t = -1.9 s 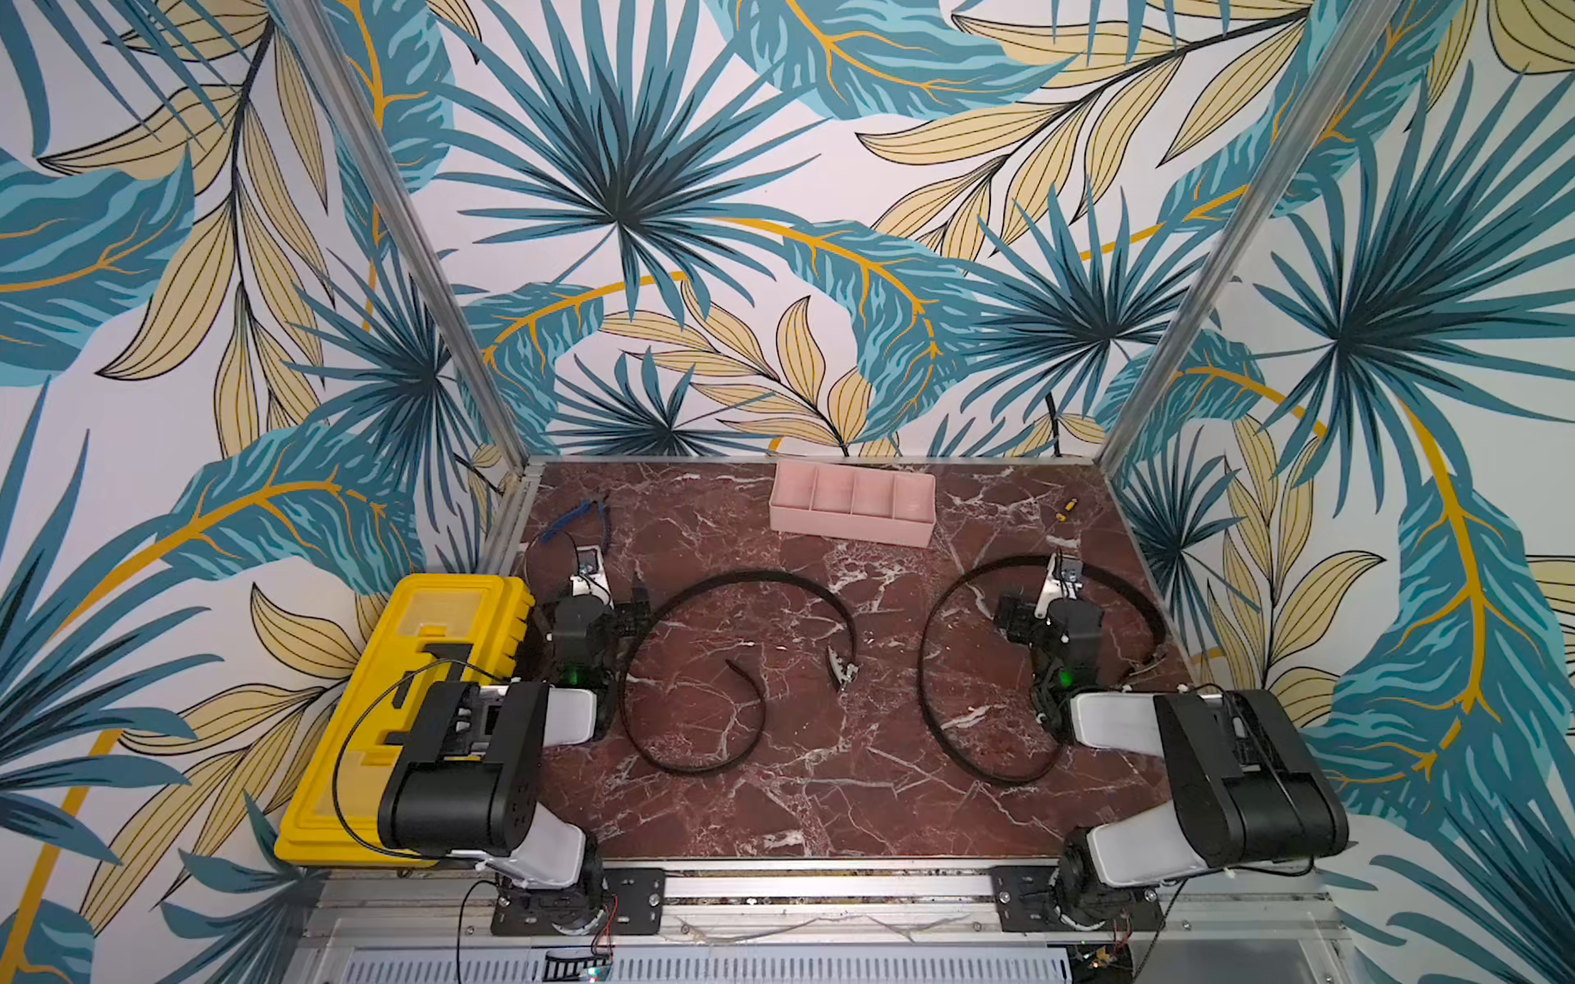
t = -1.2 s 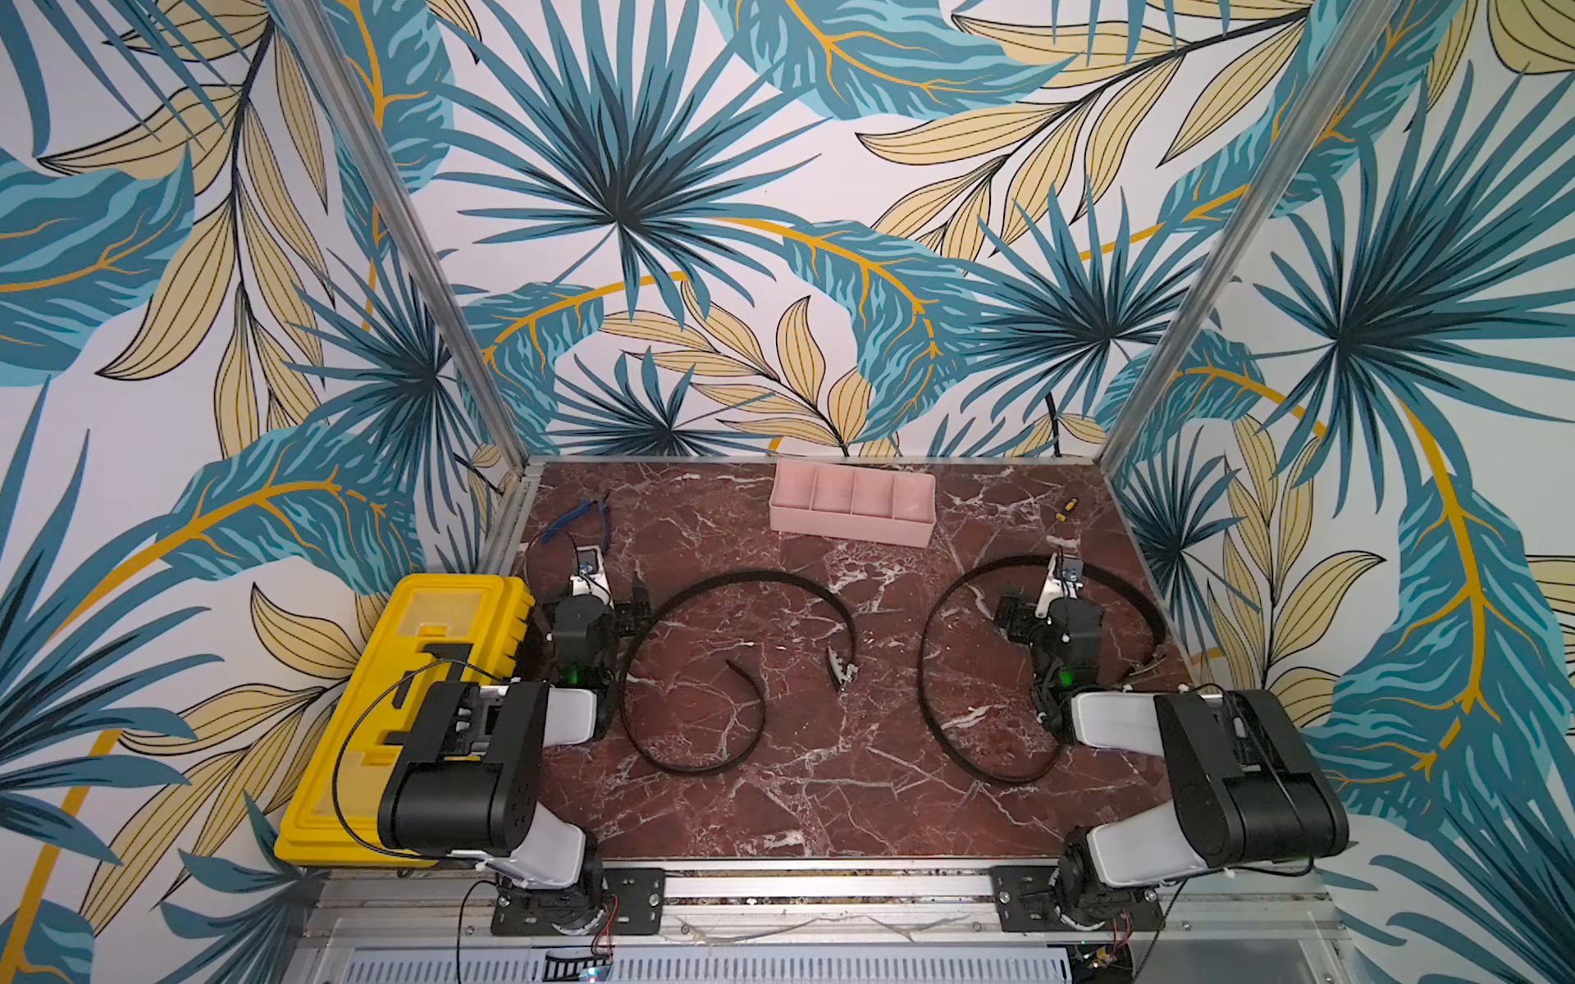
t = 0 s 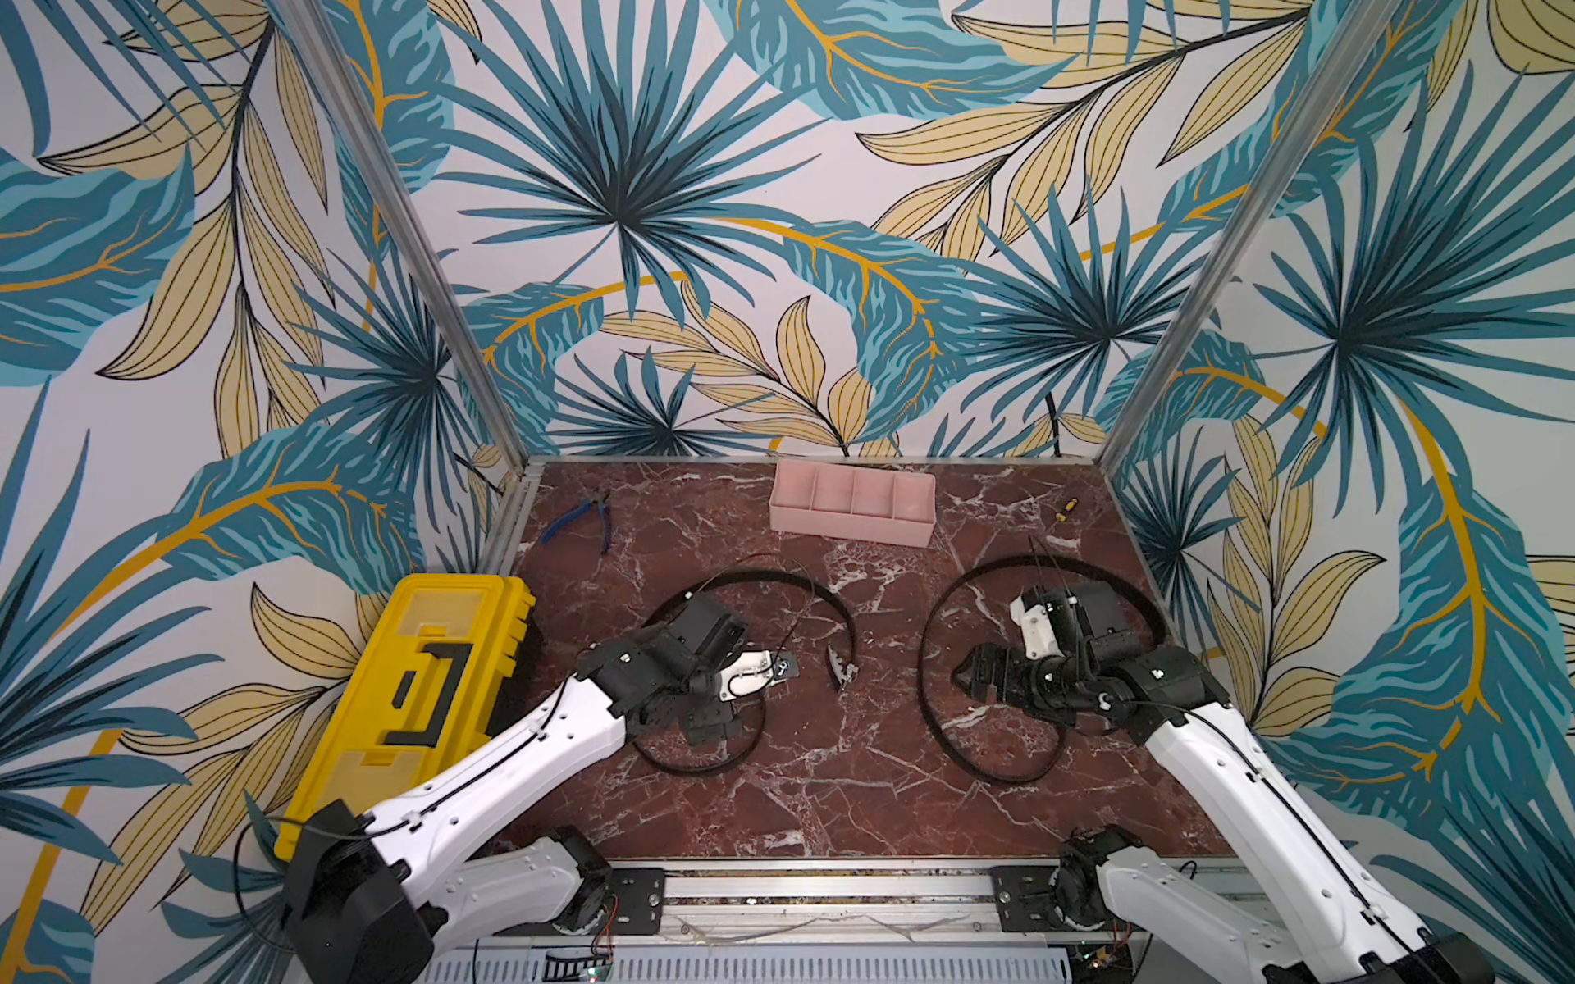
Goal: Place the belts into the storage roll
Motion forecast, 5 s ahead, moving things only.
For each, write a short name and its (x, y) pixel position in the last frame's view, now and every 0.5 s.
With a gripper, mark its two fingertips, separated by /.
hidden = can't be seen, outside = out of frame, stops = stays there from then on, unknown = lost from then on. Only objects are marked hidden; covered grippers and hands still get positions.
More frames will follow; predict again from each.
black belt with silver buckle: (733, 664) (733, 664) (733, 664) (748, 691) (756, 684) (774, 658) (790, 642) (802, 641) (815, 640) (805, 650) (780, 667)
robot's left gripper: (722, 648)/(733, 717) (763, 650)/(753, 715) (771, 685)/(761, 722) (769, 703)/(769, 704) (771, 683)/(771, 684) (752, 664)/(752, 664) (742, 633)/(743, 633) (729, 617)/(730, 617) (720, 627)/(721, 627) (744, 635)/(745, 635) (759, 645)/(760, 644)
robot's right gripper: (954, 678)/(1012, 694) (942, 686)/(997, 703) (919, 653)/(972, 674) (853, 601)/(903, 599) (813, 595)/(844, 583) (835, 597)/(841, 595) (874, 623)/(880, 623) (906, 675)/(912, 675) (921, 677)/(926, 678) (865, 709)/(870, 711) (803, 721)/(812, 726)

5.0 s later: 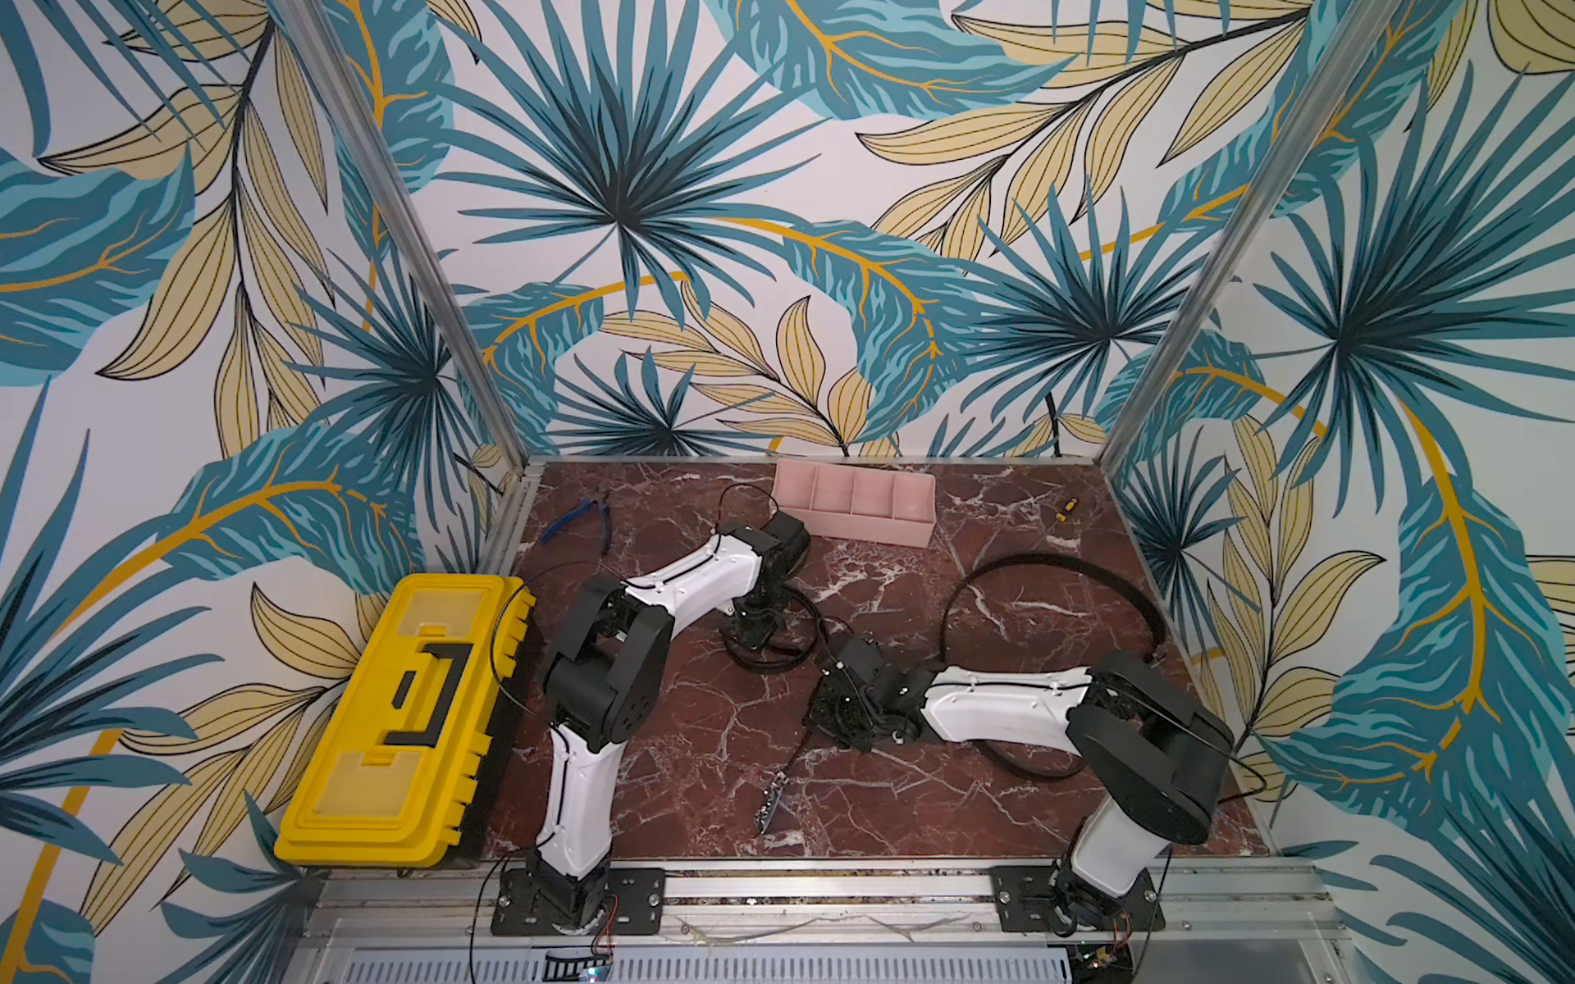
robot's right gripper: (803, 721)/(812, 726) (800, 686)/(833, 702) (806, 647)/(832, 630) (803, 647)/(821, 627) (798, 636)/(811, 618) (783, 663)/(793, 645) (783, 676)/(789, 663) (780, 672)/(785, 664) stops

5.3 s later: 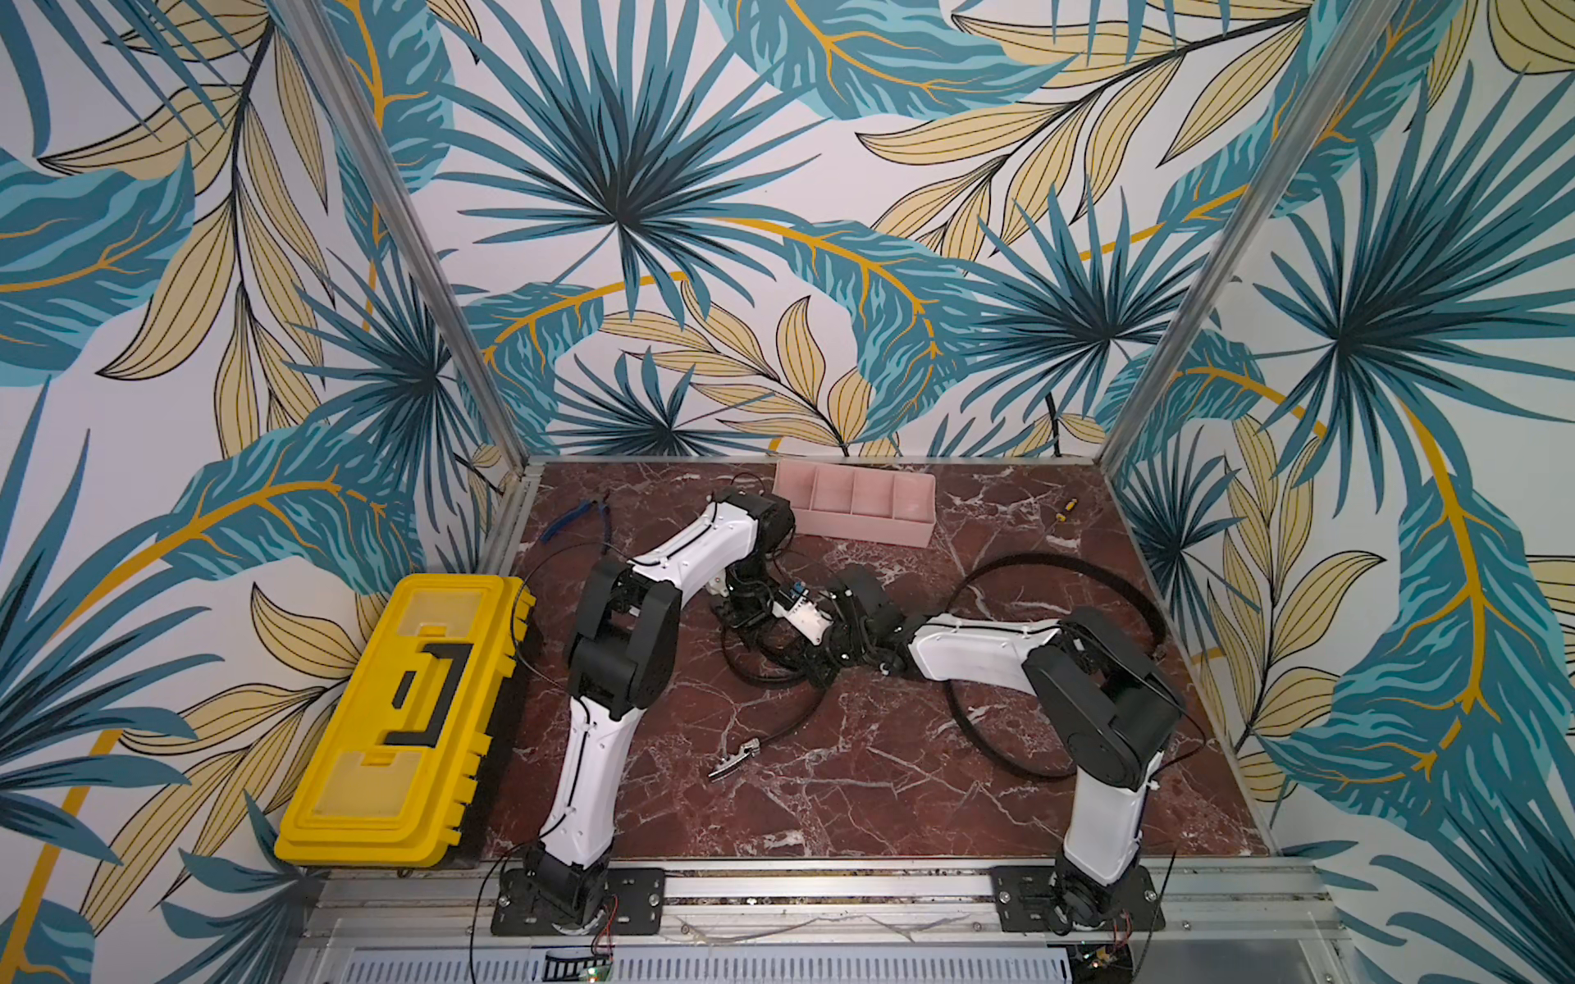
robot's left gripper: (751, 650)/(763, 642) (734, 637)/(749, 626) (695, 643)/(732, 607) (739, 773)/(774, 720) (784, 771)/(806, 724) (787, 759)/(797, 736) (774, 729)/(775, 727) (731, 646)/(732, 646) (669, 610)/(671, 609) (666, 574)/(668, 573) (683, 544)/(720, 535)
robot's right gripper: (782, 657)/(782, 656) (786, 657)/(786, 657) (791, 660)/(791, 659) (803, 660)/(803, 659) (812, 670)/(813, 669) (814, 672)/(815, 672) (822, 673)/(822, 673) (826, 683)/(826, 682) (834, 702)/(835, 702) (824, 705)/(825, 705) (808, 706)/(808, 705)

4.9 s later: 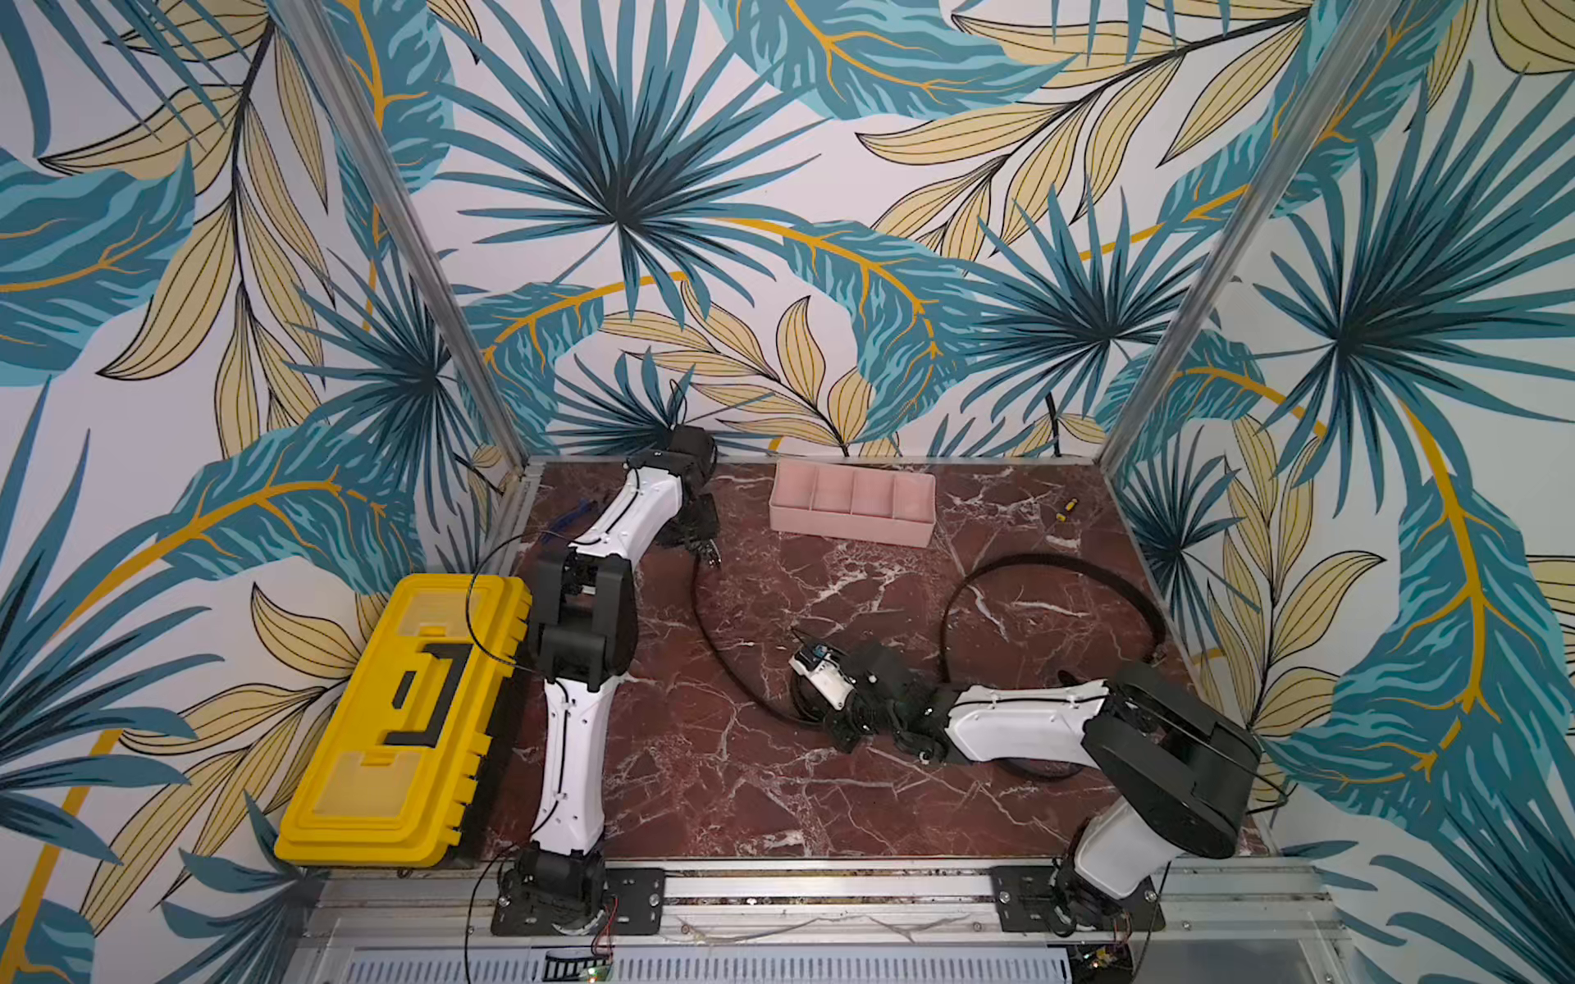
black belt with silver buckle: (768, 654) (778, 667) (779, 677) (780, 681) (781, 681) (784, 676) (781, 656) (787, 655) (787, 671) (808, 676) (819, 693)
robot's left gripper: (680, 543)/(706, 537) (660, 603)/(717, 581) (722, 692)/(772, 666) (702, 687)/(753, 651) (711, 722)/(746, 694) (732, 696)/(733, 695) (709, 602)/(710, 601) (757, 581)/(758, 580) (775, 613)/(776, 613) (835, 617)/(836, 617) (860, 649)/(872, 652)
robot's right gripper: (810, 706)/(810, 705) (807, 706)/(807, 705) (807, 706)/(807, 705) (806, 706)/(807, 706) (806, 706)/(806, 706) (808, 713)/(809, 713) (806, 729)/(807, 729) (789, 740)/(789, 739) (775, 754)/(775, 753) (758, 758)/(758, 757) (749, 758)/(749, 757)

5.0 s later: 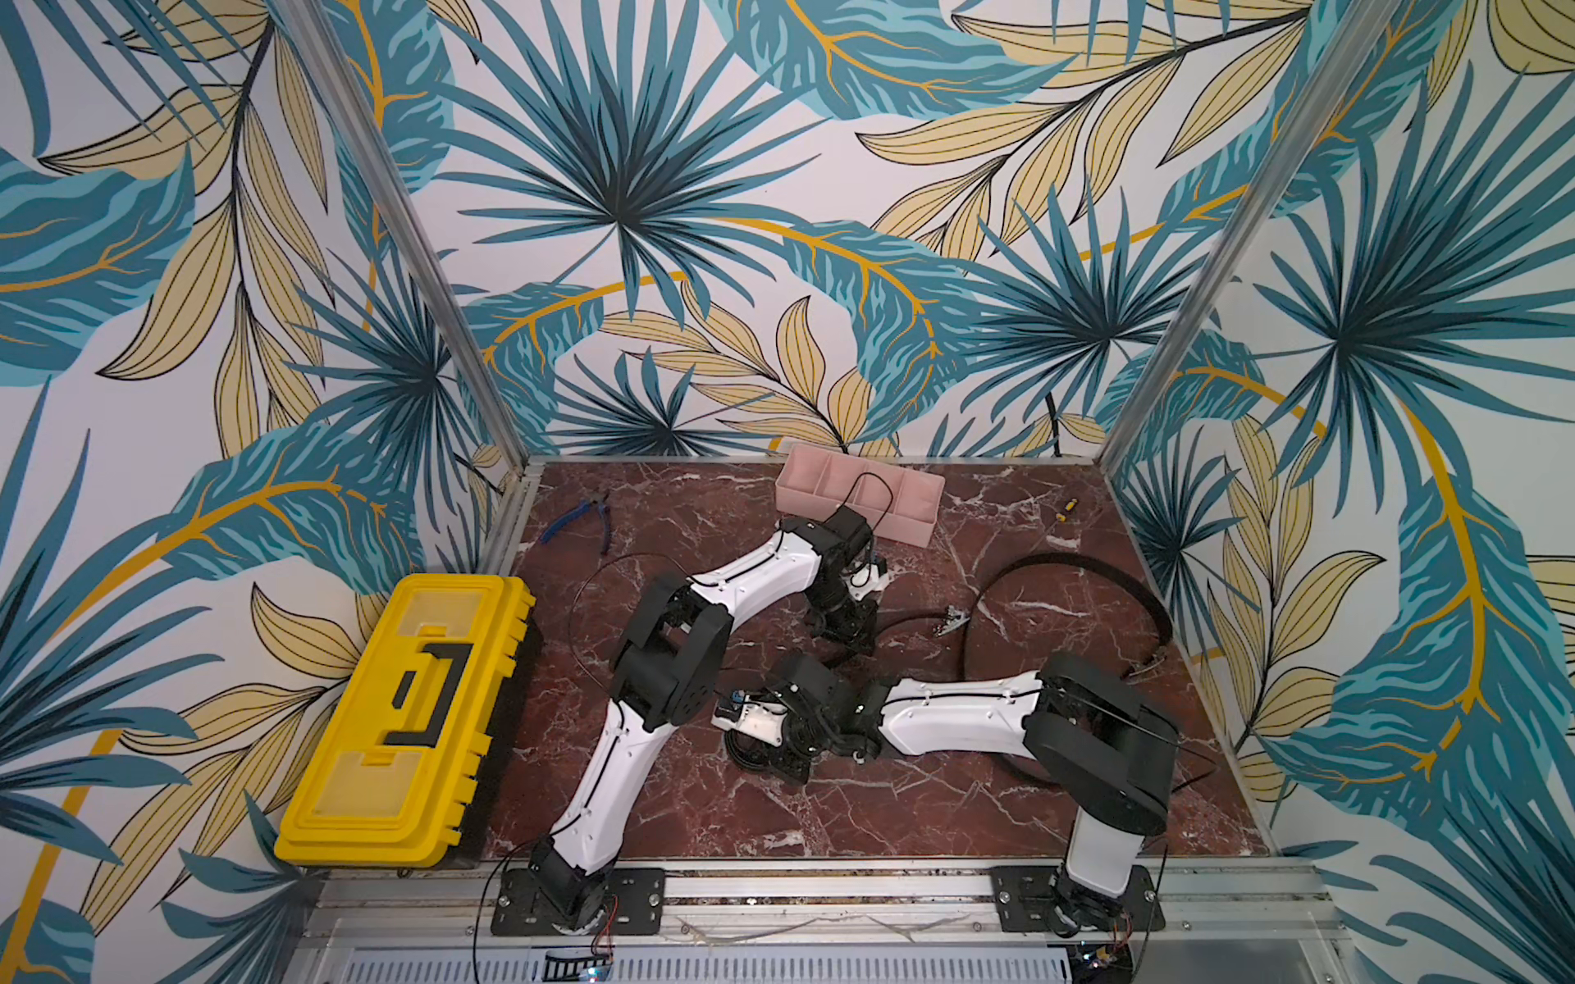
black belt with silver buckle: (819, 694) (805, 698) (790, 703) (787, 704) (787, 704) (787, 704) (788, 704) (791, 704) (795, 703) (794, 699) (792, 690)
robot's left gripper: (858, 649)/(874, 653) (840, 623)/(868, 625) (694, 544)/(735, 528) (653, 687)/(692, 659) (676, 731)/(708, 705) (692, 748)/(719, 722) (703, 755)/(729, 730) (720, 733)/(746, 711) (728, 725)/(746, 715) (739, 722)/(747, 719) (745, 714)/(752, 712)
robot's right gripper: (748, 758)/(749, 757) (744, 757)/(745, 756) (742, 755)/(743, 754) (743, 755)/(743, 754) (745, 751)/(746, 750) (748, 749)/(748, 748) (748, 749)/(748, 748) (754, 746)/(754, 745) (758, 746)/(759, 745) (766, 748)/(772, 734) (817, 678)/(840, 656)

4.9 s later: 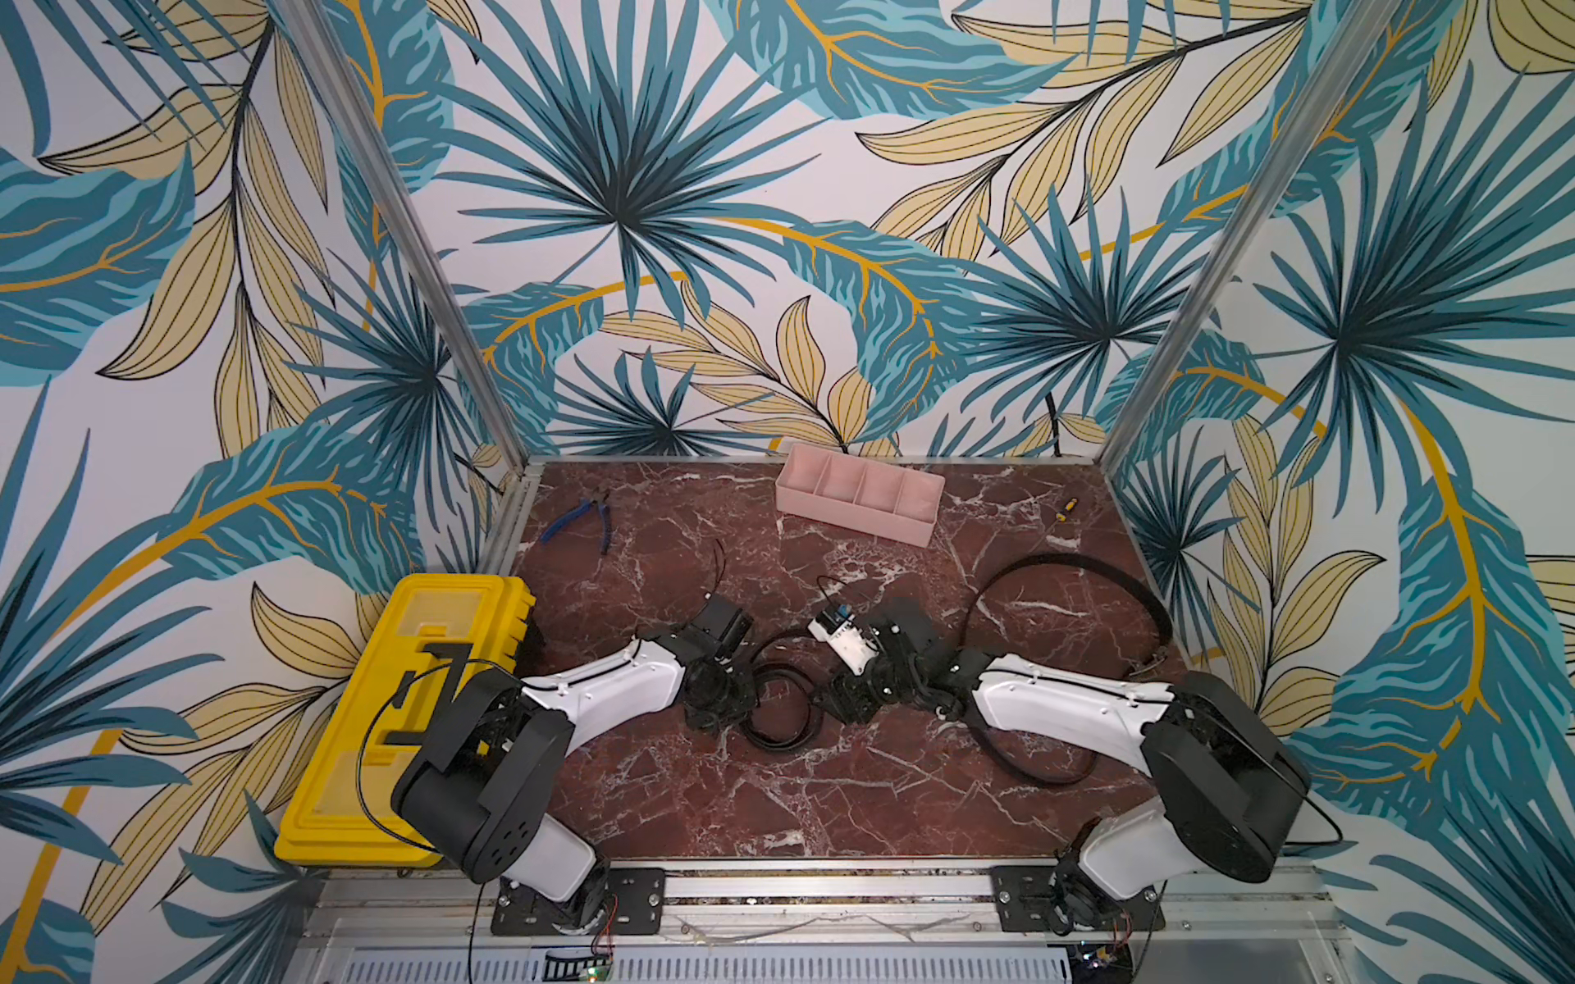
robot's right gripper: (810, 698)/(830, 675) (831, 649)/(852, 631) (817, 633)/(822, 628) (832, 639)/(833, 639) (857, 650)/(858, 650) (873, 664)/(874, 663) (880, 686)/(880, 686) (842, 727)/(844, 726) (801, 732)/(821, 726) (823, 677)/(853, 674) (809, 627)/(836, 623)

